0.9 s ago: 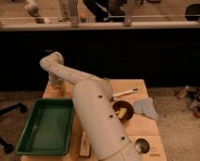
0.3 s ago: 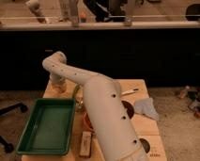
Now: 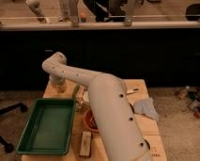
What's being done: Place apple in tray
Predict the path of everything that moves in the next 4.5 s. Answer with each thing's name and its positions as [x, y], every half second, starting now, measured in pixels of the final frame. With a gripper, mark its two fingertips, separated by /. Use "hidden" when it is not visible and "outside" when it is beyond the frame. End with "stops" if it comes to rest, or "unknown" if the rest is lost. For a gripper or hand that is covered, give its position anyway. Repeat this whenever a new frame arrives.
pale yellow apple: [60, 87] [59, 89] [59, 90] [61, 95] [61, 101] [57, 108] [53, 111] [51, 111] stops
robot's right gripper: [59, 89]/[58, 89] [57, 90]/[56, 90] [57, 91]/[56, 91] [59, 96]/[58, 95] [59, 102]/[58, 102] [55, 110]/[54, 110] [51, 112]/[49, 112] [47, 113]/[46, 113] [48, 112]/[47, 112] [54, 112]/[42, 112]

